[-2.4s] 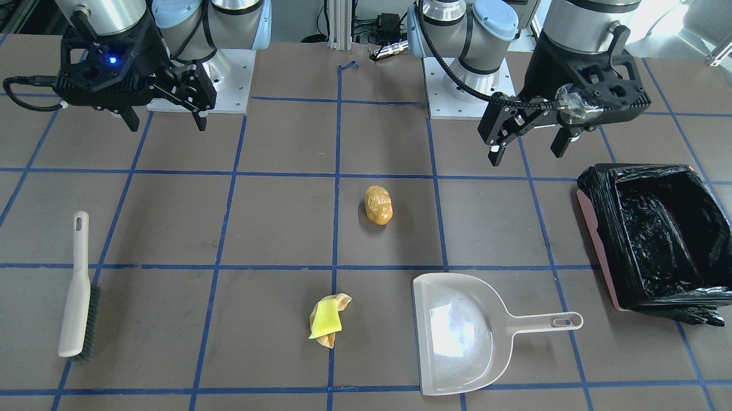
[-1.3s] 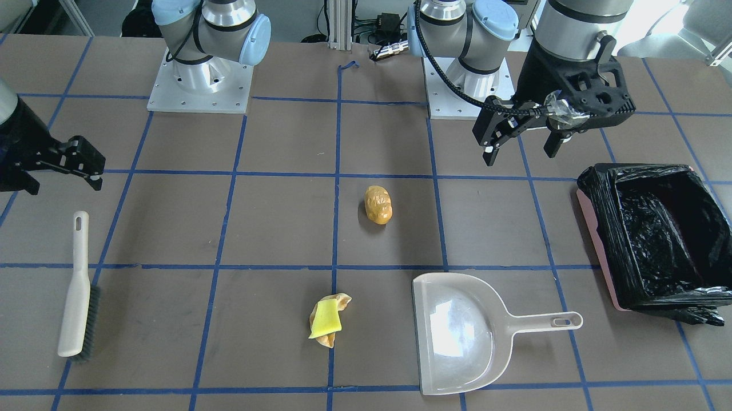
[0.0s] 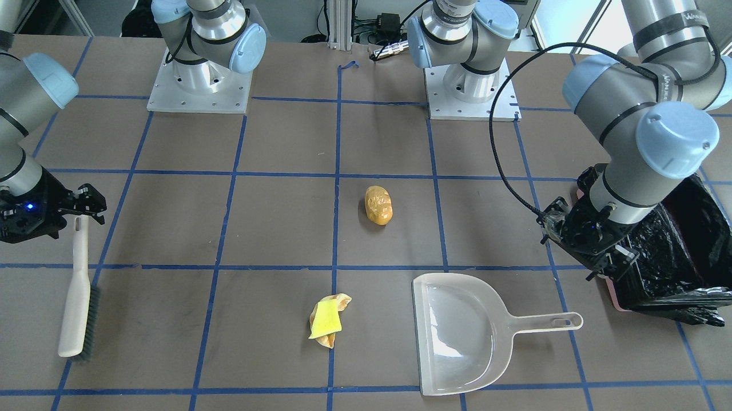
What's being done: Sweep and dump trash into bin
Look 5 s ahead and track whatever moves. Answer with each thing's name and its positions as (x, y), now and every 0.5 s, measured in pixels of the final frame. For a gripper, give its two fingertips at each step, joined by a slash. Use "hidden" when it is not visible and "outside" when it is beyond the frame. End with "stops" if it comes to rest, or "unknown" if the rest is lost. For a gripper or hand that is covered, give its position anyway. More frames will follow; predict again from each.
white hand brush: (78, 290) (78, 290) (78, 290) (85, 292) (95, 295) (105, 299) (167, 297) (230, 295) (277, 294) (304, 297) (333, 301)
yellow sponge: (326, 319) (326, 319) (326, 319) (326, 319) (326, 319) (326, 319) (326, 319) (326, 319) (331, 319) (341, 319) (360, 321)
curved croissant: (328, 320) (328, 320) (328, 320) (328, 320) (328, 320) (328, 320) (328, 320) (328, 320) (332, 319) (340, 318) (358, 320)
robot's left gripper: (585, 277)/(544, 243) (571, 318)/(550, 275) (558, 340)/(543, 297) (552, 343)/(538, 300) (551, 342)/(539, 304) (545, 332)/(540, 316) stops
robot's right gripper: (101, 222)/(58, 235) (99, 229)/(59, 241) (98, 233)/(66, 243) (91, 237)/(75, 241) (90, 237)/(76, 241) (108, 235)/(93, 238) (178, 233)/(164, 234) (248, 230)/(235, 230) (300, 228)/(288, 227) (318, 231)/(305, 231) (352, 238)/(340, 238)

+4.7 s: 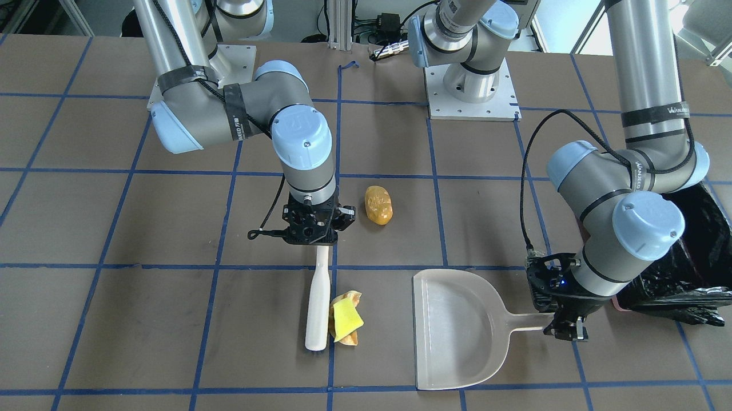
white hand brush: (318, 298) (347, 304) (376, 310) (402, 310) (420, 301) (419, 283) (382, 244) (346, 205) (319, 172) (341, 165) (355, 169)
white dustpan: (479, 328) (480, 328) (480, 328) (481, 328) (482, 327) (481, 322) (475, 304) (468, 286) (462, 265) (458, 237) (456, 224)
yellow sponge: (347, 319) (374, 324) (401, 329) (432, 342) (454, 355) (455, 351) (450, 332) (445, 313) (440, 291) (435, 262) (432, 247)
curved croissant: (344, 317) (371, 323) (397, 328) (425, 335) (445, 339) (448, 332) (443, 314) (438, 297) (433, 277) (429, 248) (425, 235)
robot's left gripper: (545, 332)/(542, 316) (546, 333)/(543, 317) (548, 333)/(544, 317) (548, 332)/(544, 317) (549, 331)/(545, 315) (551, 330)/(547, 314) (551, 329)/(547, 313) (550, 315)/(547, 300) (527, 265)/(525, 251) (519, 231)/(517, 218) (514, 222)/(513, 210)
robot's right gripper: (330, 234)/(317, 234) (370, 242)/(358, 241) (396, 243)/(383, 242) (421, 246)/(409, 245) (444, 237)/(432, 235) (443, 231)/(431, 228) (401, 214)/(388, 211) (356, 160)/(344, 157) (336, 117)/(324, 115) (355, 106)/(343, 105) (364, 121)/(353, 120)

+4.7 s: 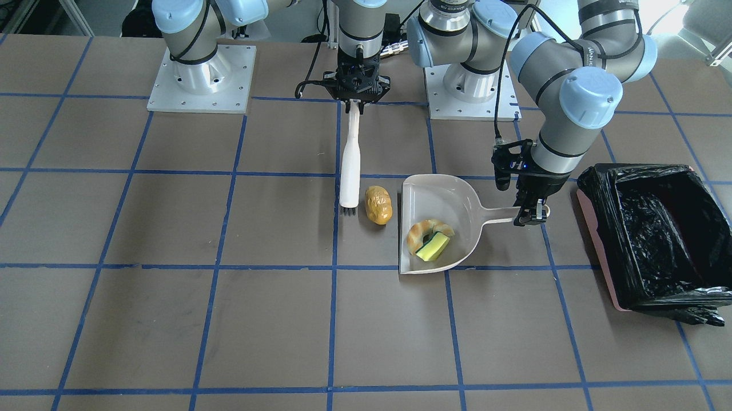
white hand brush: (351, 161) (360, 176) (369, 192) (384, 198) (403, 200) (425, 201) (423, 199) (402, 197) (370, 204) (301, 244) (240, 270)
white dustpan: (456, 223) (455, 225) (454, 227) (457, 231) (460, 234) (461, 235) (460, 235) (459, 239) (469, 241) (525, 238) (585, 229)
golden brown potato: (379, 205) (385, 207) (392, 209) (407, 213) (426, 216) (447, 216) (447, 216) (446, 218) (454, 219) (506, 212) (568, 200)
yellow sponge: (432, 247) (431, 248) (429, 249) (432, 253) (439, 258) (449, 260) (450, 260) (450, 263) (462, 266) (529, 264) hidden
curved croissant: (427, 234) (424, 236) (422, 238) (425, 242) (433, 246) (446, 252) (446, 252) (445, 255) (454, 258) (513, 256) (580, 247)
robot's left gripper: (516, 224)/(514, 211) (513, 226)/(512, 213) (511, 230)/(509, 218) (513, 231)/(511, 219) (518, 234)/(516, 222) (519, 235)/(517, 223) (518, 235)/(516, 223) (517, 237)/(515, 224) (525, 244)/(522, 231) (586, 242)/(580, 228) (669, 216)/(657, 202)
robot's right gripper: (360, 112)/(349, 111) (369, 128)/(358, 128) (378, 146)/(367, 145) (394, 151)/(383, 150) (420, 153)/(409, 152) (436, 153)/(424, 153) (437, 150)/(426, 150) (415, 152)/(404, 151) (385, 146)/(373, 145) (326, 172)/(312, 172) (218, 213)/(203, 214)

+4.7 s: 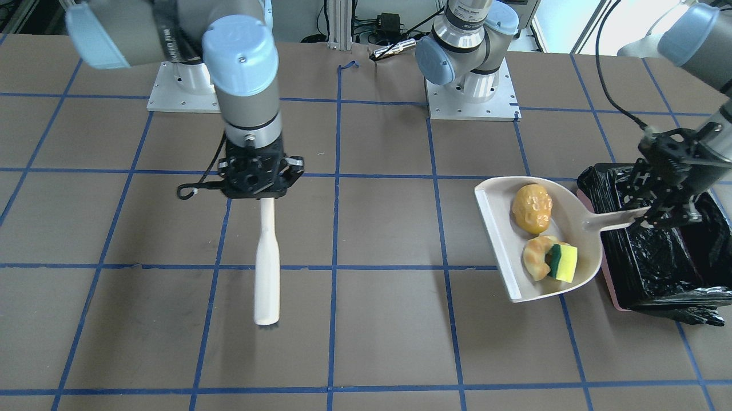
white hand brush: (268, 264) (212, 276) (157, 289) (110, 302) (85, 311) (84, 312) (77, 314) (69, 316) (68, 314) (76, 307) (82, 303)
white dustpan: (552, 236) (617, 221) (682, 206) (720, 196) (727, 203) (727, 233) (664, 273) (573, 317) (512, 338) (487, 329) (476, 327)
golden brown potato: (532, 208) (603, 193) (675, 178) (677, 182) (631, 198) (625, 200) (623, 201) (623, 201) (623, 201) hidden hidden
yellow sponge: (563, 263) hidden hidden hidden (711, 243) (670, 272) hidden hidden hidden hidden hidden
curved croissant: (542, 256) (617, 238) (691, 221) (721, 219) (693, 231) (650, 240) (637, 243) (637, 243) (637, 243) hidden hidden
robot's left gripper: (626, 232)/(617, 218) (715, 196)/(701, 184) outside outside outside outside outside (651, 337)/(642, 320) (577, 353)/(572, 337) (554, 345)/(551, 329) (542, 345)/(540, 329)
robot's right gripper: (276, 194)/(262, 195) (172, 224)/(156, 225) (141, 226)/(125, 228) (118, 232)/(102, 234) (95, 242)/(79, 244) (95, 243)/(79, 245) (90, 248)/(74, 249) (86, 255)/(71, 256) (88, 248)/(74, 247) (94, 244)/(81, 243) (102, 239)/(88, 239)

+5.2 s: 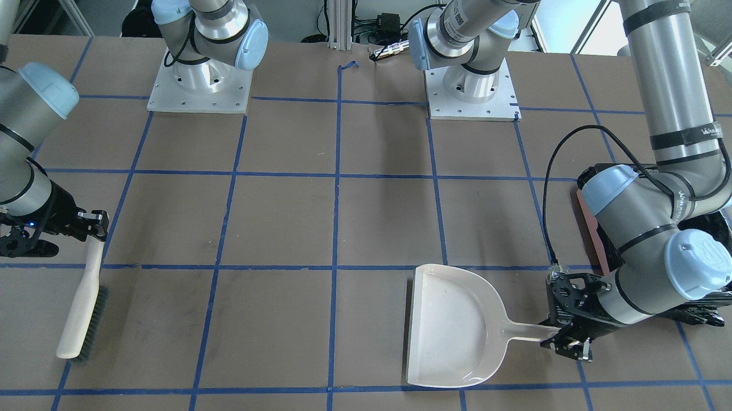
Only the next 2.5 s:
white hand brush: (84, 301) (85, 295) (87, 289) stops
robot's left gripper: (541, 345)/(539, 328) (541, 344)/(538, 326) (556, 343)/(543, 307) (585, 275)/(551, 241) (577, 195)/(525, 163) (532, 160)/(475, 151)
robot's right gripper: (103, 238)/(87, 238) (103, 238)/(56, 237) (100, 215)/(47, 213) (165, 154)/(109, 147) (177, 110)/(120, 104) (187, 125)/(128, 120)

